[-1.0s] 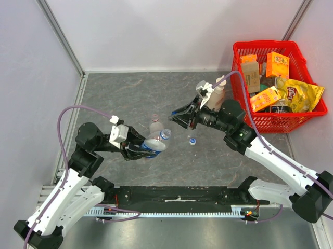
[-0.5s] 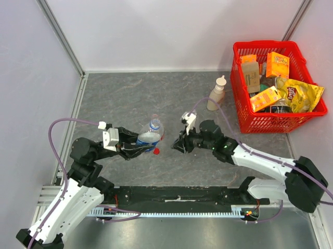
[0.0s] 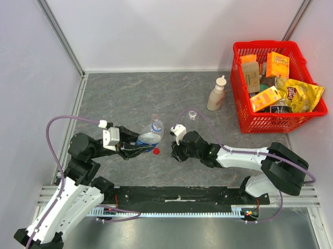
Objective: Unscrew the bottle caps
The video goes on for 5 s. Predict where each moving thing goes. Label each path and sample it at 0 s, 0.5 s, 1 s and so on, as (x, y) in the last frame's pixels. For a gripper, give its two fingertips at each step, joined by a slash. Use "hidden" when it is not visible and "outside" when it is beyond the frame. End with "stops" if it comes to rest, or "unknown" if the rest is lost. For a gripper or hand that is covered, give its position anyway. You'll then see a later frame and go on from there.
clear bottle with blue label: (150, 137) (151, 137) (150, 137) (149, 138) (151, 140) (151, 141) (157, 142) (168, 146) (174, 148) stops
robot's left gripper: (153, 138)/(154, 145) (154, 138)/(155, 145) (151, 138)/(153, 144) (150, 138)/(151, 145) (154, 141)/(155, 148) (155, 141)/(155, 148) (154, 133)/(156, 156) (149, 130)/(155, 151) (149, 131)/(155, 151) (149, 130)/(155, 151) (147, 128)/(155, 148)
robot's right gripper: (172, 154)/(175, 150) (170, 156)/(180, 147) (165, 146)/(176, 133) (166, 144)/(172, 124) (157, 139)/(159, 119) (154, 132)/(154, 125) (155, 131)/(157, 124) (166, 138)/(169, 133) (168, 137)/(172, 132) (169, 139)/(175, 131) (168, 142)/(179, 127)

